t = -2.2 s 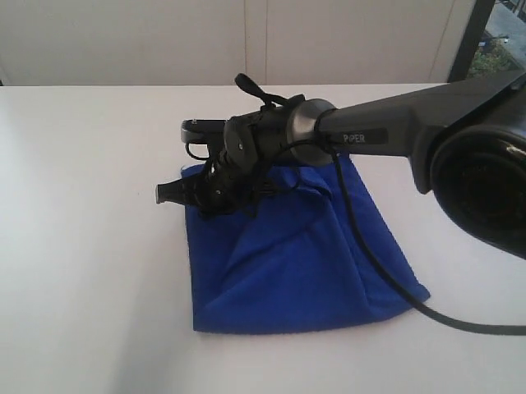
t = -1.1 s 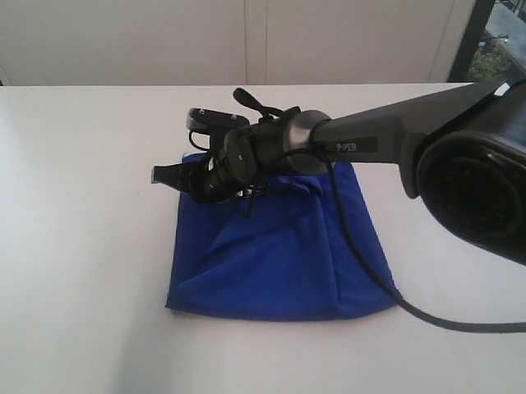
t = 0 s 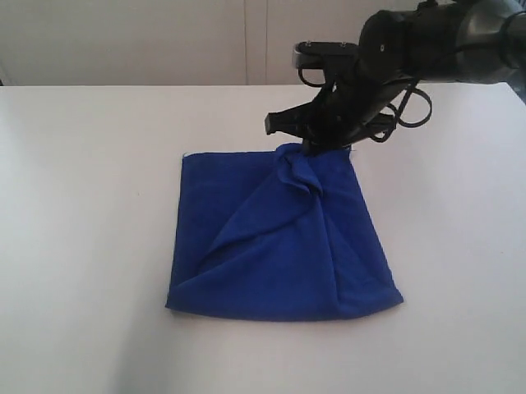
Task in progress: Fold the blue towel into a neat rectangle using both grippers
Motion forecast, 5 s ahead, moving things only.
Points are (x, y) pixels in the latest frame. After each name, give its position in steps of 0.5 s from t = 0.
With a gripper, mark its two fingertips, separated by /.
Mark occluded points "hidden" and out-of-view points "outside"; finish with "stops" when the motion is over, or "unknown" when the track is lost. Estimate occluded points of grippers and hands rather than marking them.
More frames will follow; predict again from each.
robot's left gripper: outside outside outside outside outside outside outside outside outside (167, 179)/(169, 176) (240, 183)/(255, 164)
robot's right gripper: (304, 151)/(308, 151) (285, 174)/(309, 170) (295, 174)/(321, 163) (296, 174)/(323, 163) (309, 182)/(312, 180) (310, 177)/(312, 177) (314, 160)/(315, 160) (312, 161)/(313, 161) (339, 177)/(340, 177) (333, 187)/(334, 187) (331, 188)/(332, 188)

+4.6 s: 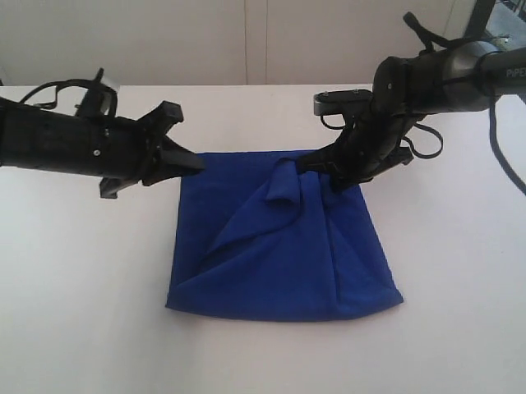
robot's left gripper: (199, 169)/(201, 167) (240, 191)/(259, 168) (250, 210)/(269, 181) (265, 203)/(284, 177) (260, 226)/(282, 201) (258, 214)/(278, 187) (264, 210)/(284, 183) (269, 205)/(289, 179) (269, 201)/(278, 191) (274, 197)/(276, 195) (228, 161)/(230, 160)
robot's right gripper: (333, 188)/(334, 188) (331, 188)/(332, 188) (331, 186)/(331, 186) (330, 186)/(331, 186) (330, 186)/(331, 186) (330, 186)/(331, 186) (330, 186)/(331, 186) (330, 186)/(331, 186) (330, 186)/(331, 186) (330, 185)/(331, 185) (345, 155)/(346, 155)

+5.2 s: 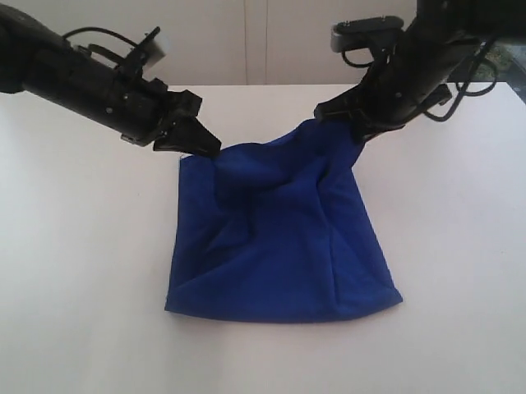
blue towel: (278, 235) (283, 215) (303, 214) (309, 225) (299, 237) (294, 240) (291, 242) (292, 247) (291, 252) (289, 228) (283, 212)
robot's left gripper: (217, 153)/(219, 153) (183, 106)/(186, 105) (140, 93)/(142, 92) (131, 139)/(133, 138) (121, 135)/(123, 134) (116, 128)/(119, 127) (112, 131)/(114, 131) (115, 151)/(118, 151) (123, 149)/(126, 149) (155, 114)/(158, 113) (165, 98)/(168, 97)
robot's right gripper: (355, 138)/(356, 137) (412, 93)/(413, 93) (462, 117)/(463, 117) (466, 145)/(467, 145) (460, 159)/(461, 158) (459, 154)/(459, 154) (457, 149)/(457, 149) (446, 145)/(447, 145) (424, 147)/(424, 147) (398, 120)/(398, 120) (373, 87)/(373, 87)

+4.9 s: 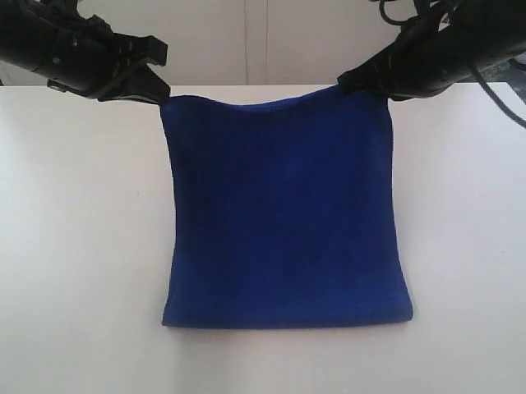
blue towel: (284, 213) (279, 210) (278, 213) (277, 215) (278, 222) (278, 226) (278, 229) (277, 231) (279, 223) (279, 231) (278, 233)
robot's left gripper: (165, 96)/(167, 95) (165, 82)/(167, 81) (166, 84)/(168, 84) (169, 109)/(172, 108) (172, 126)/(174, 125) (175, 135)/(178, 134) (161, 138)/(188, 126) (169, 146)/(197, 134) (178, 147)/(205, 136) (179, 150)/(207, 139) (184, 120)/(204, 116)
robot's right gripper: (375, 90)/(376, 89) (362, 91)/(363, 91) (356, 89)/(356, 89) (350, 110)/(350, 110) (341, 121)/(342, 120) (338, 123)/(339, 123) (339, 122)/(339, 122) (322, 127)/(355, 118) (347, 94)/(386, 90) (345, 119)/(382, 116) (344, 133)/(381, 130)

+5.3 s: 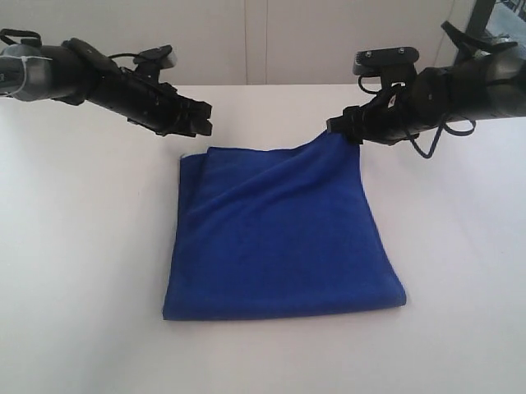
blue towel: (278, 234) (278, 234) (278, 233) (278, 233) (278, 232) (277, 227) (276, 221) (275, 215) (275, 222) (275, 231) (275, 231)
robot's left gripper: (199, 132)/(217, 128) (205, 146)/(223, 144) (205, 139)/(222, 138) (215, 146)/(229, 145) (220, 143)/(222, 143) (205, 103)/(207, 103) (202, 112)/(204, 112) (185, 105)/(188, 105) (187, 133)/(189, 133) (177, 134)/(198, 133) (173, 119)/(177, 118)
robot's right gripper: (344, 134)/(381, 131) (361, 132)/(364, 132) (362, 132)/(363, 132) (362, 132)/(362, 132) (362, 132)/(362, 132) (361, 129)/(362, 129) (360, 124)/(361, 124) (352, 118)/(353, 118) (346, 119)/(347, 119) (332, 124)/(358, 122) (356, 127)/(359, 126)

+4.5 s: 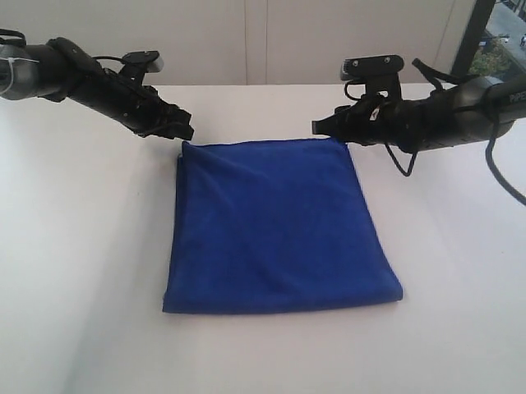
blue towel: (275, 231) (275, 231) (275, 231) (275, 231) (275, 231) (270, 233) (269, 237) (269, 236) (270, 236) (267, 236) (256, 240)
robot's left gripper: (177, 134)/(198, 133) (173, 119)/(177, 118) (189, 149)/(191, 149) (202, 171)/(205, 171) (200, 195)/(202, 195) (186, 206)/(188, 206) (175, 218)/(177, 218) (166, 208)/(168, 209) (184, 186)/(186, 186) (199, 246)/(201, 247) (181, 277)/(184, 278)
robot's right gripper: (332, 124)/(358, 122) (356, 127)/(359, 126) (334, 118)/(334, 118) (329, 142)/(329, 142) (320, 152)/(320, 152) (319, 168)/(319, 168) (319, 169)/(319, 169) (319, 166)/(319, 166) (327, 125)/(327, 125) (338, 154)/(339, 154) (334, 150)/(335, 150)

